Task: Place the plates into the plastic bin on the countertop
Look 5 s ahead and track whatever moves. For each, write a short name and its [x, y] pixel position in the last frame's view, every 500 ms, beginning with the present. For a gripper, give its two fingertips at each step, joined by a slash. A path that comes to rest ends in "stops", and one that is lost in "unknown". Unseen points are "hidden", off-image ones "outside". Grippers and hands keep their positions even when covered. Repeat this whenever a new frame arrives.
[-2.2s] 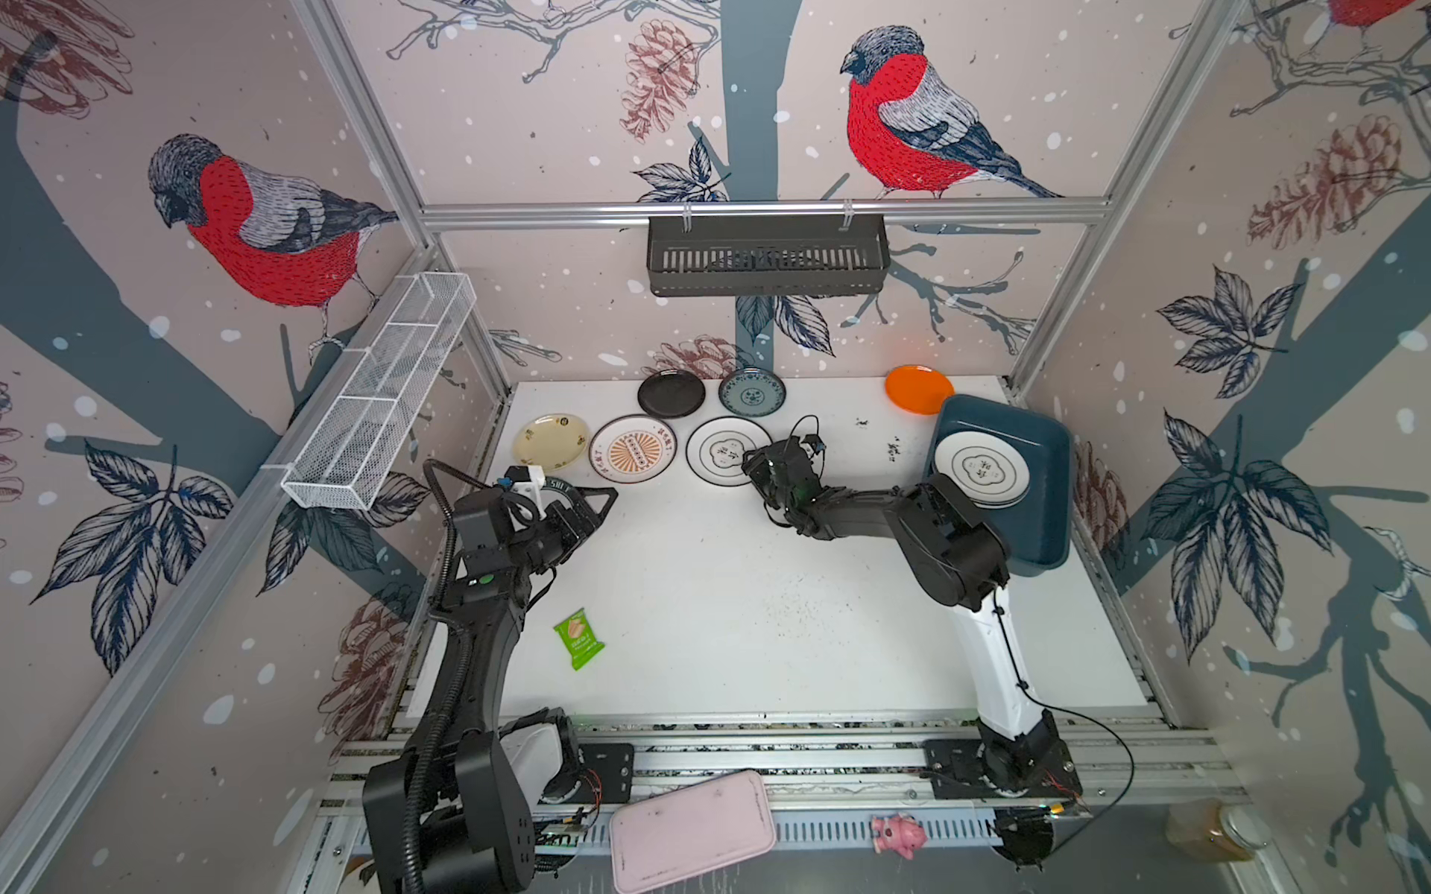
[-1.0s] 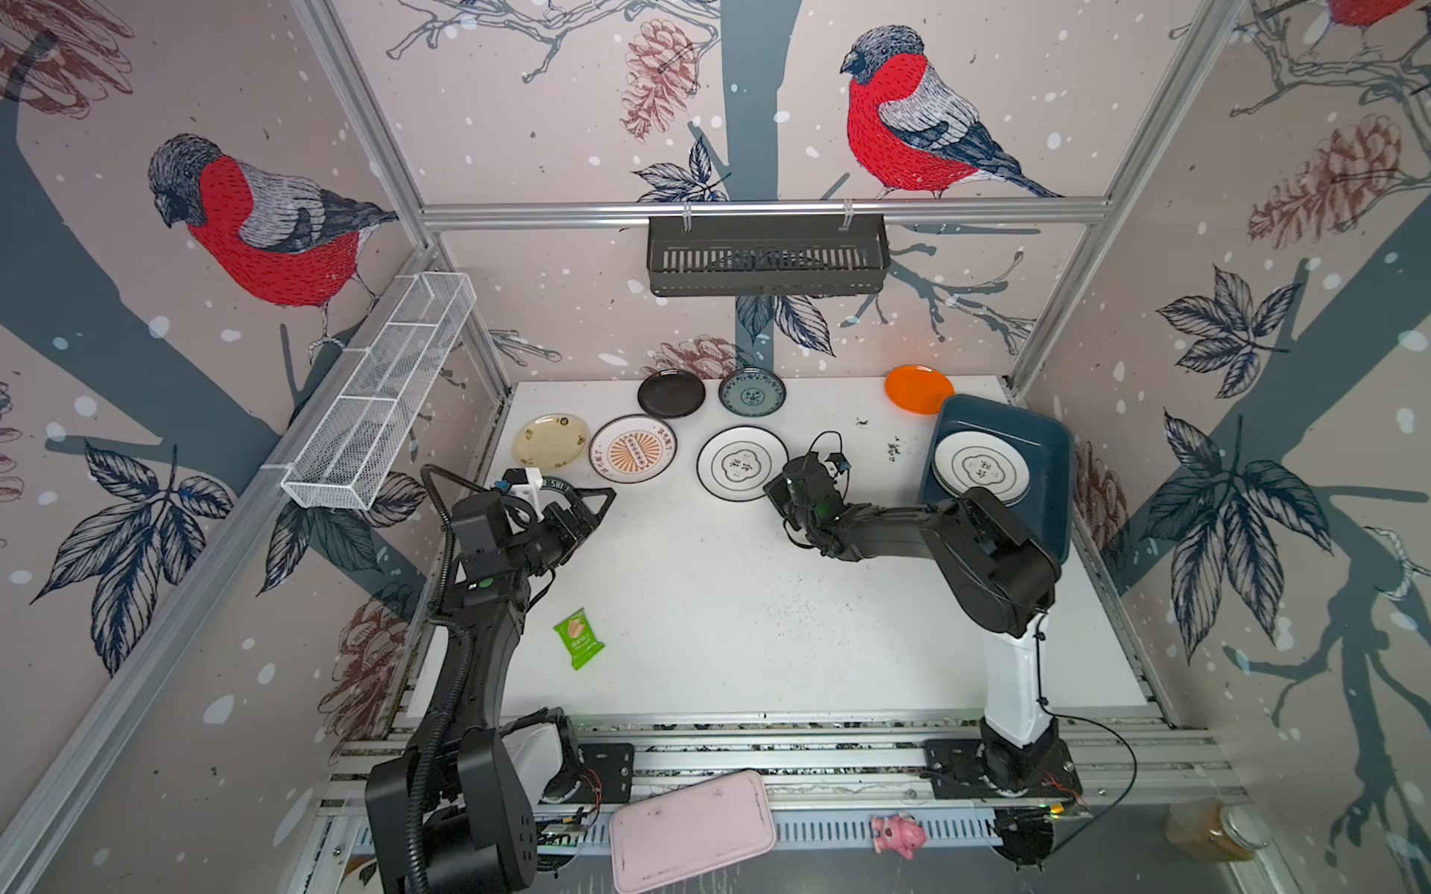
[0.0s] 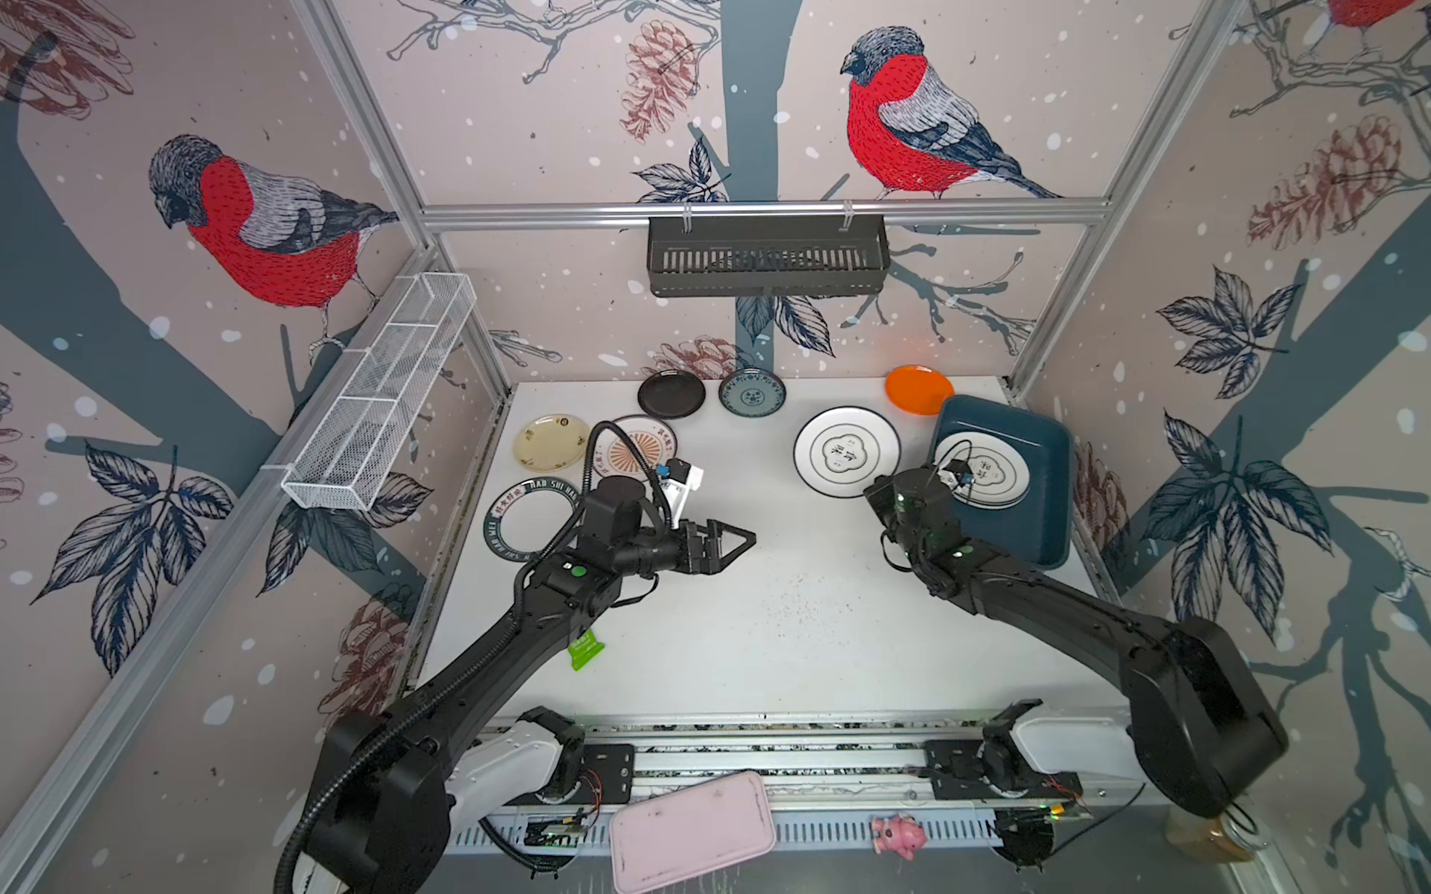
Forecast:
white plate with thin dark rim: [847, 451] [959, 452] [1001, 463] [997, 463] [990, 461] stops
robot's left gripper: [722, 535]/[754, 538] [803, 543]/[836, 559] [842, 543]/[877, 568] [854, 541]/[889, 570] [859, 536]/[893, 566] [854, 532]/[890, 563] [821, 530]/[859, 565] [746, 508]/[792, 532] [697, 509]/[749, 530] [624, 507]/[674, 505] [616, 514]/[664, 508]
robot's right gripper: [876, 476]/[876, 477] [996, 486]/[997, 487] [1029, 489]/[1030, 491] [1024, 482]/[1025, 483] [1018, 475]/[1019, 476] [1013, 460]/[1023, 488] [992, 452]/[1014, 496] [935, 469]/[966, 509] [905, 476]/[939, 515] [858, 475]/[896, 508] [818, 483]/[856, 514]

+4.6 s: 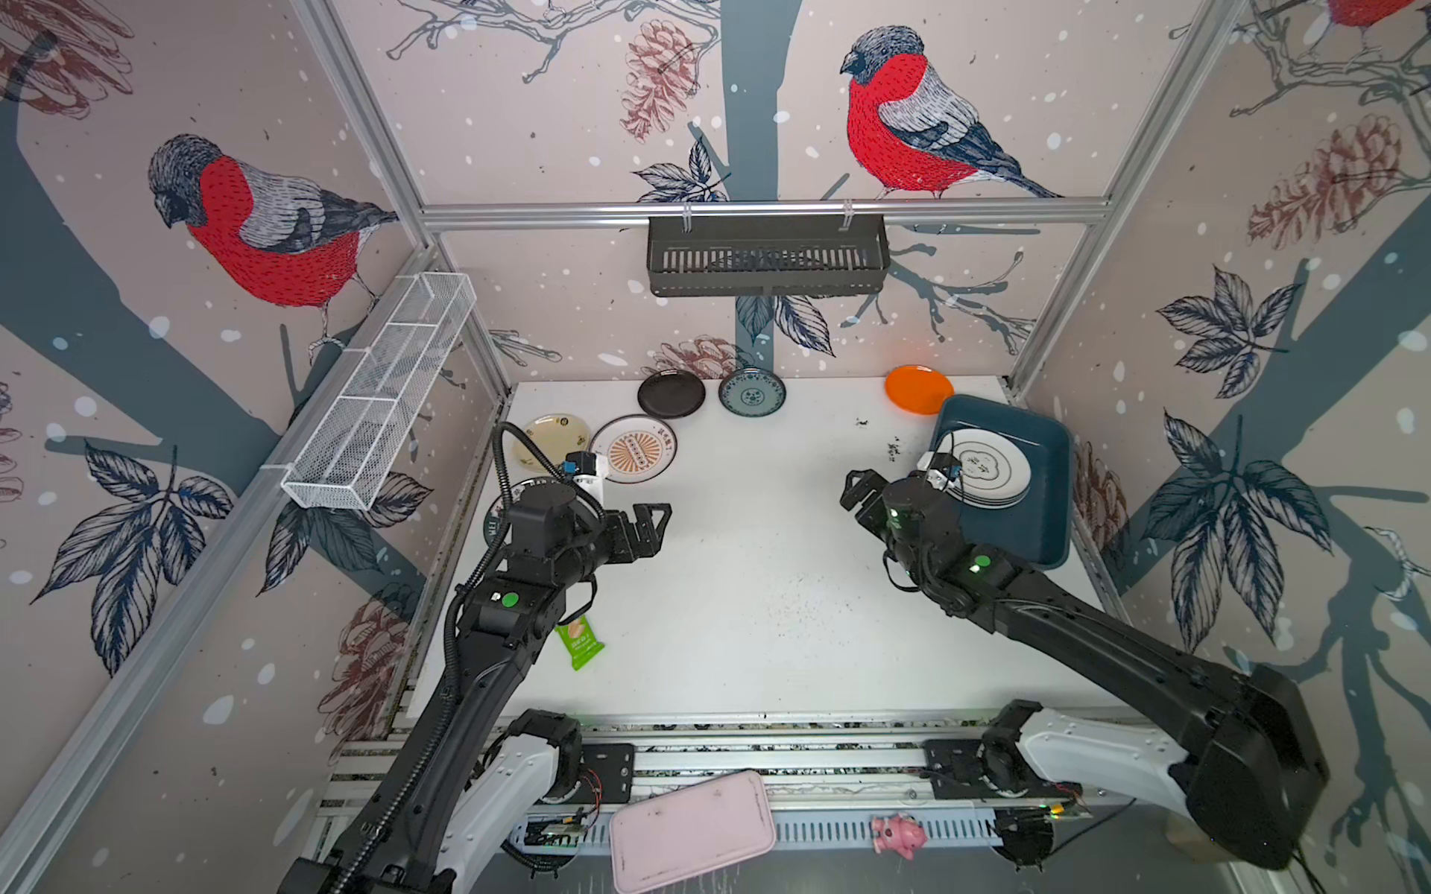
robot's left gripper: [620, 513]/[669, 508] [617, 515]/[664, 508] [613, 514]/[660, 507] [605, 516]/[651, 505] [573, 512]/[621, 495] [540, 517]/[590, 492] [556, 517]/[600, 487] [587, 502]/[615, 465] [605, 482]/[624, 447] [610, 497]/[628, 462] [612, 479]/[628, 446]
robot's right gripper: [848, 474]/[885, 506] [812, 487]/[849, 517] [797, 494]/[836, 524] [806, 492]/[844, 523] [798, 457]/[833, 488] [686, 449]/[717, 468] [652, 456]/[677, 474] [682, 464]/[704, 483] [693, 461]/[717, 476] [704, 465]/[730, 481] [725, 469]/[749, 486]

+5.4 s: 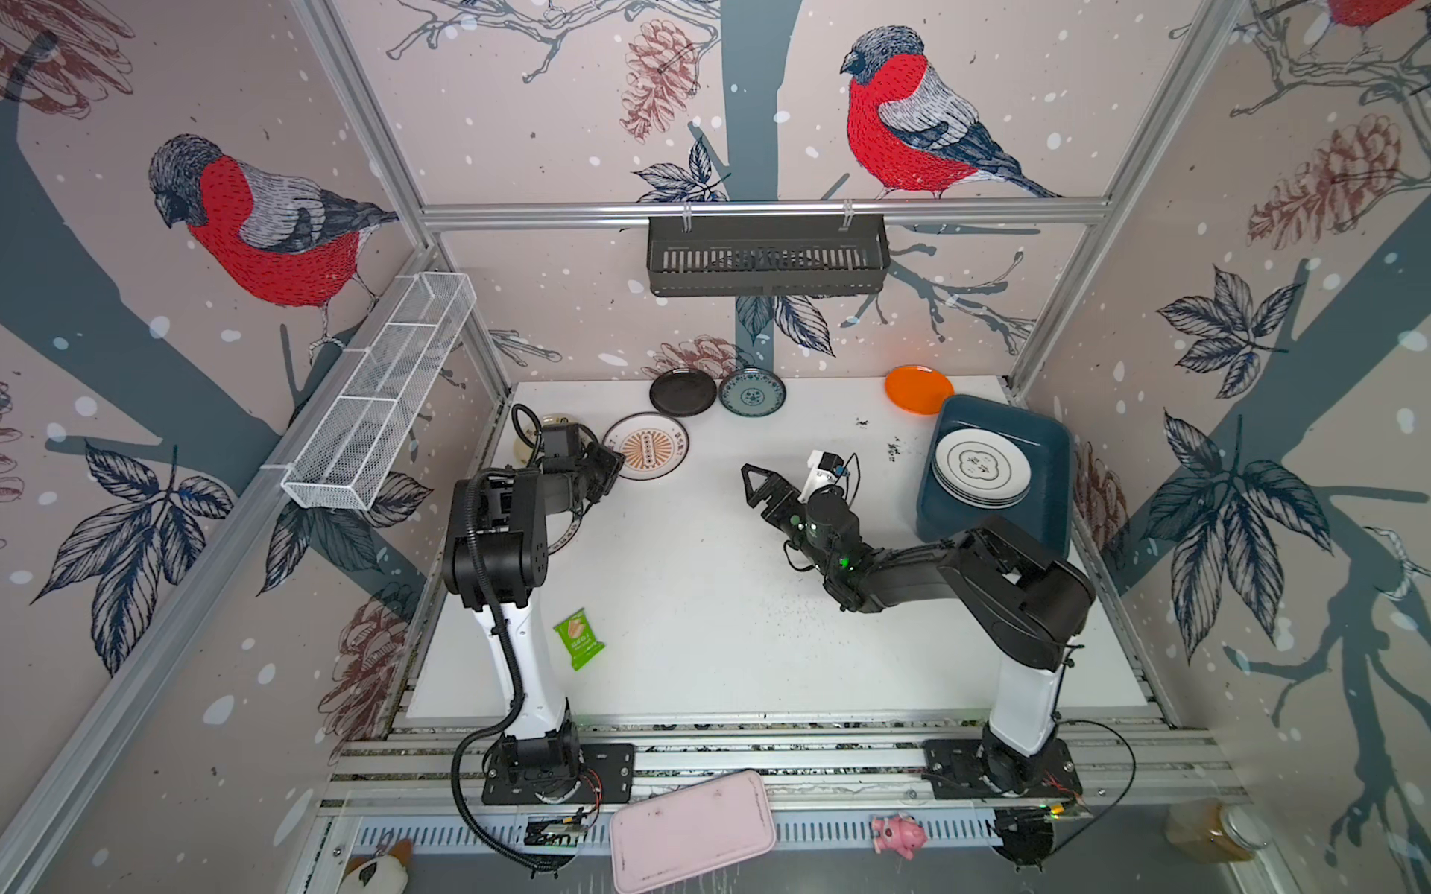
white plate with orange sunburst: [646, 447] [651, 454] [659, 474] [672, 468] [690, 478] [692, 481] [697, 487] [711, 491] [796, 469] [952, 443] [993, 469]
robot's left gripper: [617, 472]/[624, 458] [623, 471]/[624, 469] [626, 498]/[627, 495] [630, 485]/[631, 483] [645, 489]/[646, 488] [649, 492]/[650, 491] [648, 495]/[649, 494] [633, 503]/[658, 480] [661, 503]/[693, 493] [737, 539]/[761, 545] [793, 598]/[808, 622]
robot's right gripper: [744, 468]/[767, 486] [746, 466]/[768, 486] [731, 469]/[756, 490] [749, 468]/[777, 488] [756, 476]/[788, 495] [734, 485]/[759, 498] [735, 488]/[738, 490] [747, 495]/[747, 496] [822, 476]/[823, 476] [984, 473]/[985, 474] [1026, 492]/[1027, 493]

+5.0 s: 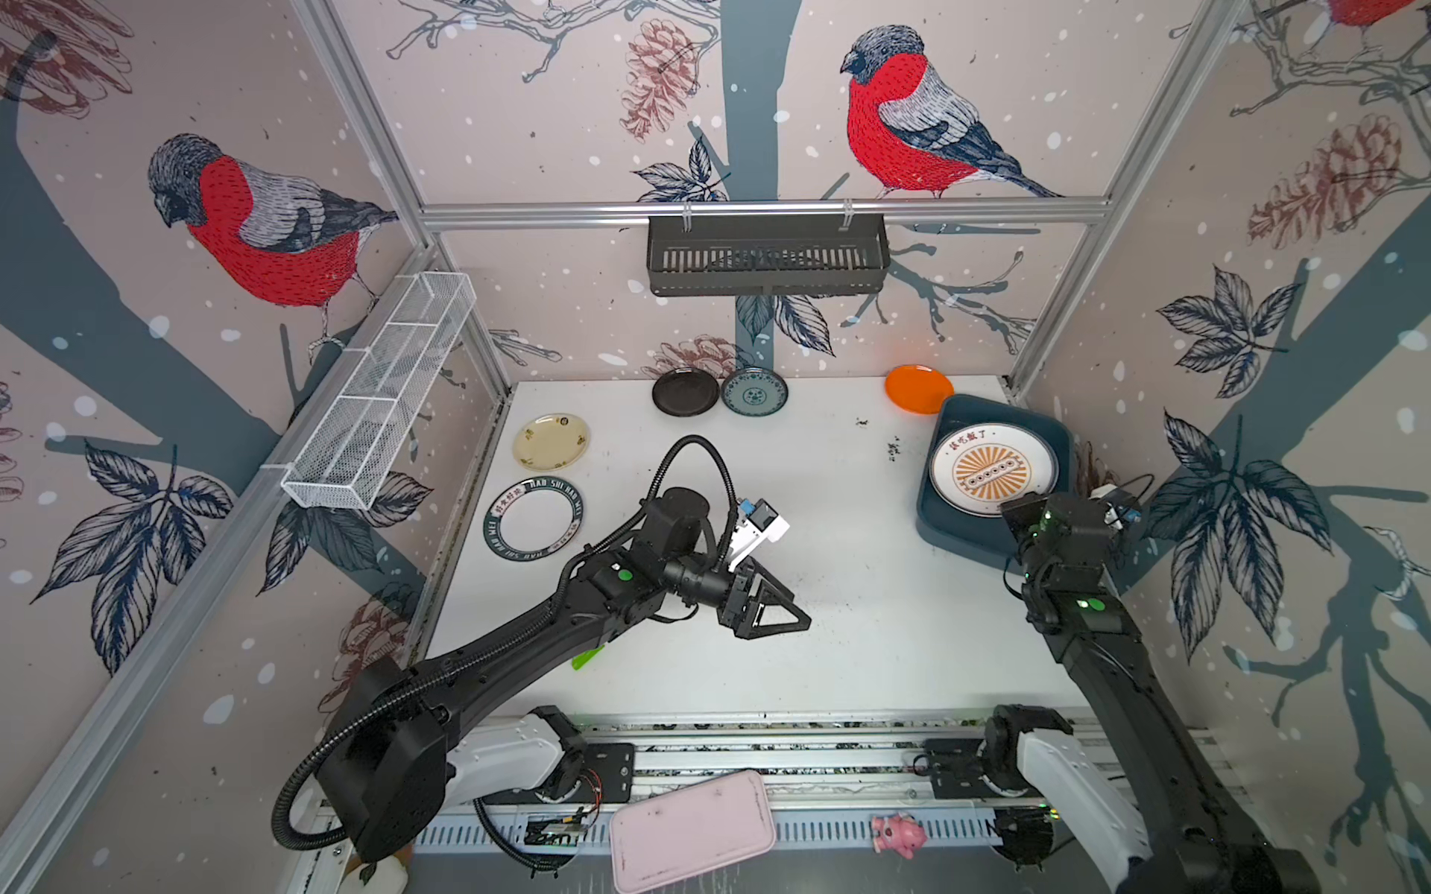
robot's left gripper: [793, 598]/[808, 622] [795, 598]/[806, 630] [770, 564]/[796, 602] [761, 560]/[791, 598] [762, 560]/[791, 598] [762, 560]/[792, 598] [748, 546]/[778, 579] [742, 541]/[776, 572] [671, 504]/[722, 519] [547, 502]/[599, 479] [480, 548]/[514, 501]
robot's right gripper: [1026, 492]/[1027, 493] [1017, 483]/[1018, 484] [1028, 483]/[1028, 485] [1038, 476]/[1039, 478] [1031, 475]/[1032, 476] [1024, 461]/[1025, 462] [1019, 458]/[1024, 468] [1009, 448]/[1031, 481] [980, 416]/[1015, 453] [827, 452]/[865, 474] [731, 476]/[766, 485]

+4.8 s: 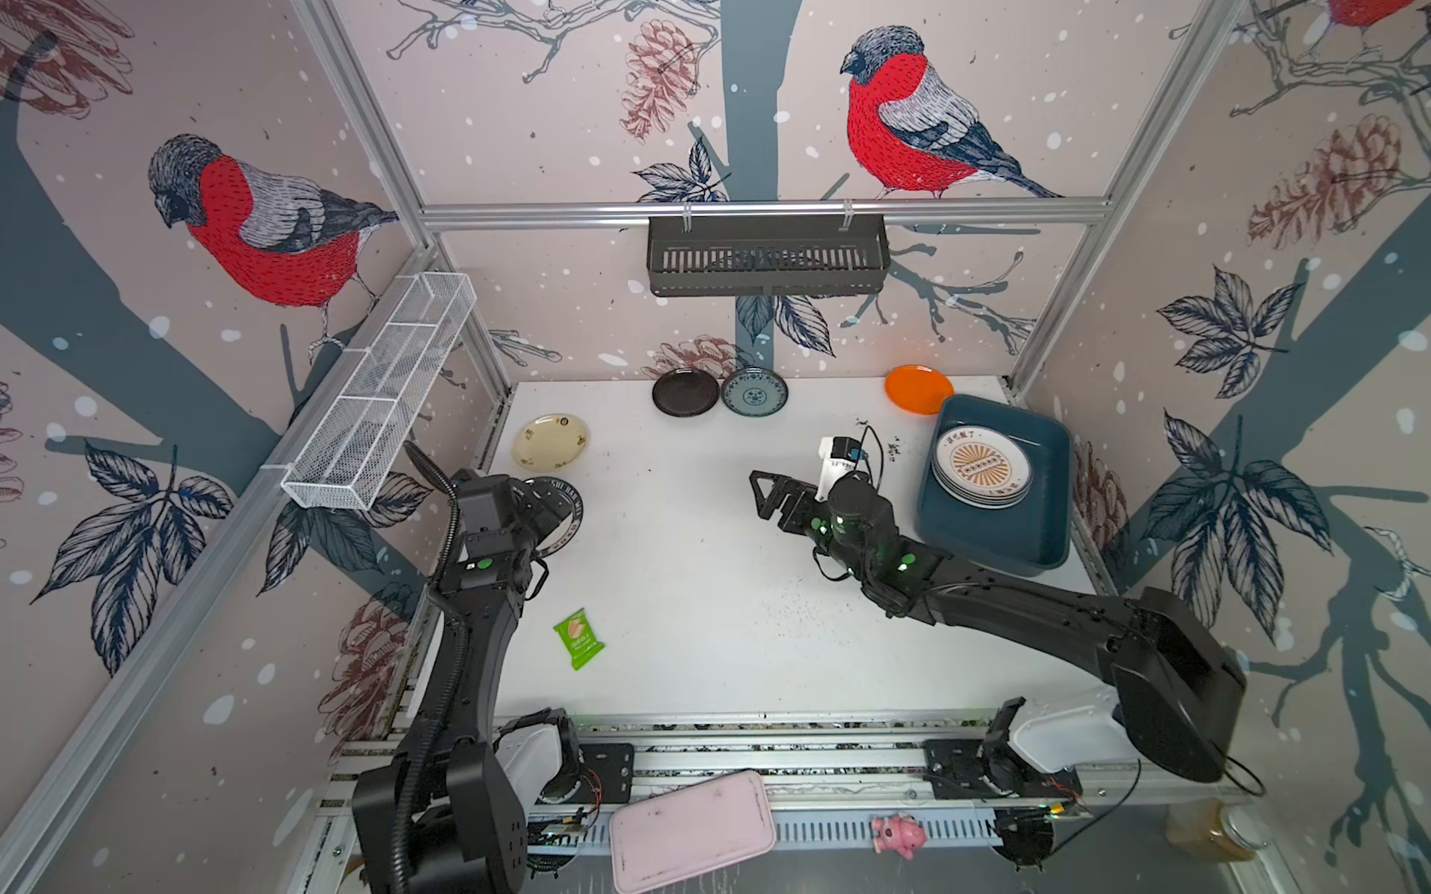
plate with green lettered rim: [534, 516] [534, 516] [534, 516] [550, 509] [607, 486] [645, 473] [695, 475] [749, 481] [791, 487] stops
robot's left gripper: [510, 531]/[551, 491] [470, 562]/[498, 513] [469, 550]/[499, 504] [491, 539]/[519, 498] [564, 505]/[598, 479] [591, 481]/[628, 463] [630, 465]/[665, 456] [708, 490]/[745, 491] [673, 494]/[718, 495] [659, 504]/[705, 512] [653, 509]/[697, 515]
robot's right gripper: [753, 473]/[790, 485] [736, 481]/[768, 491] [767, 495]/[793, 508] [773, 496]/[798, 513] [774, 504]/[798, 524] [771, 506]/[794, 525] [777, 501]/[801, 522] [805, 490]/[835, 515] [806, 488]/[837, 511] [806, 489]/[835, 509] [816, 496]/[826, 504]

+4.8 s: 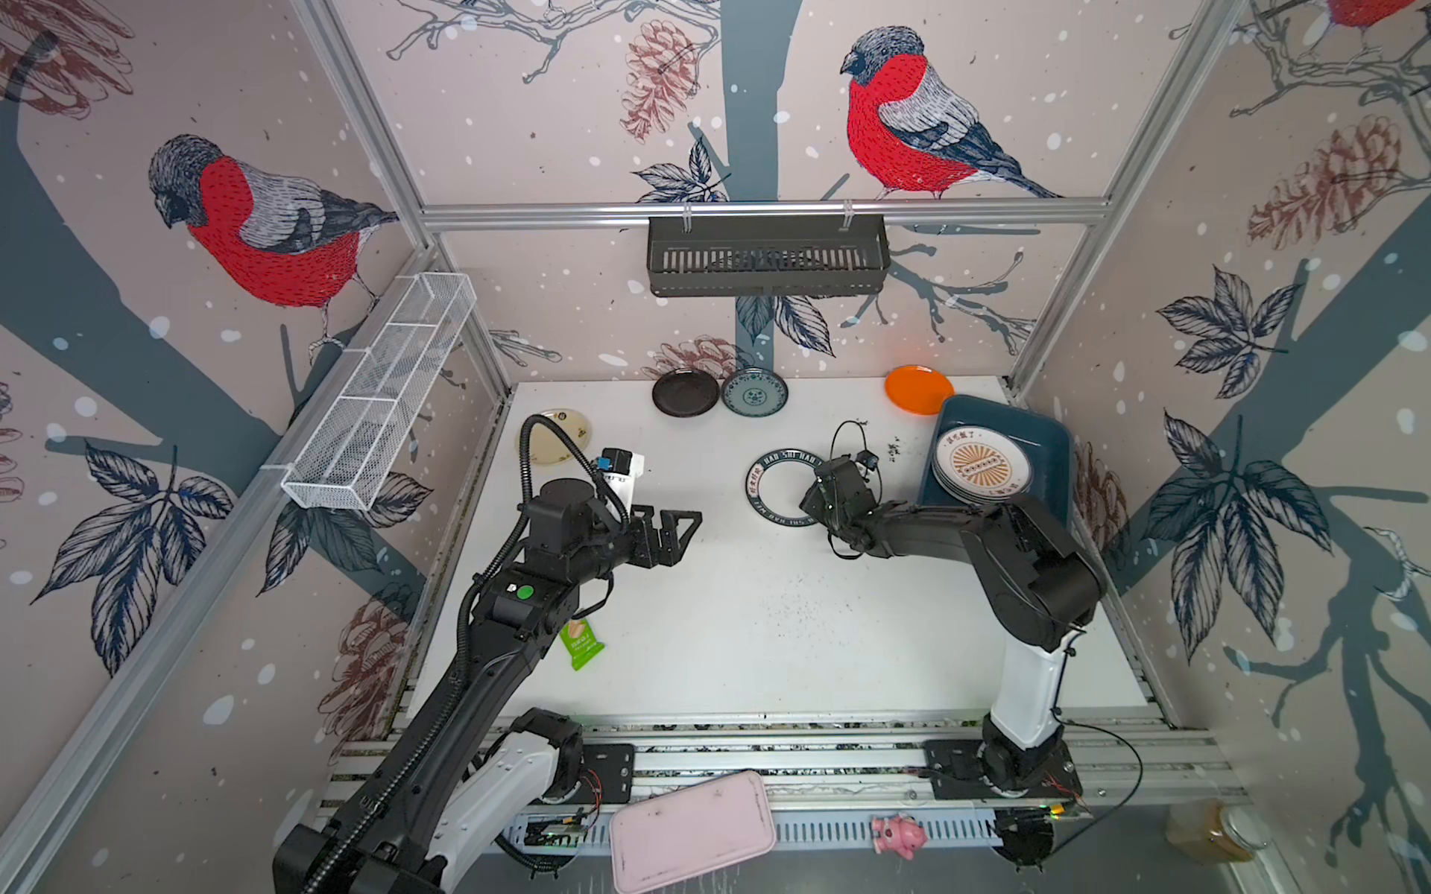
plate with green lettered rim: [789, 487] [778, 478] [801, 483] [873, 444] [978, 445] [985, 463] stops
robot's left gripper: [654, 510]/[699, 516] [652, 508]/[696, 515] [645, 507]/[690, 511] [654, 515]/[696, 518] [654, 517]/[695, 518] [637, 513]/[679, 507] [628, 512]/[668, 503] [627, 512]/[667, 504] [614, 511]/[656, 500] [591, 517]/[632, 497] [580, 535]/[607, 500]
robot's right gripper: [807, 490]/[828, 506] [816, 493]/[817, 494] [837, 492]/[838, 493] [908, 459]/[908, 461] [1020, 465]/[1020, 466] [1024, 464]/[1025, 466] [1025, 471]/[1025, 472] [1009, 454]/[1024, 483] [977, 434]/[1004, 474] [850, 433]/[885, 458] [777, 462]/[812, 480]

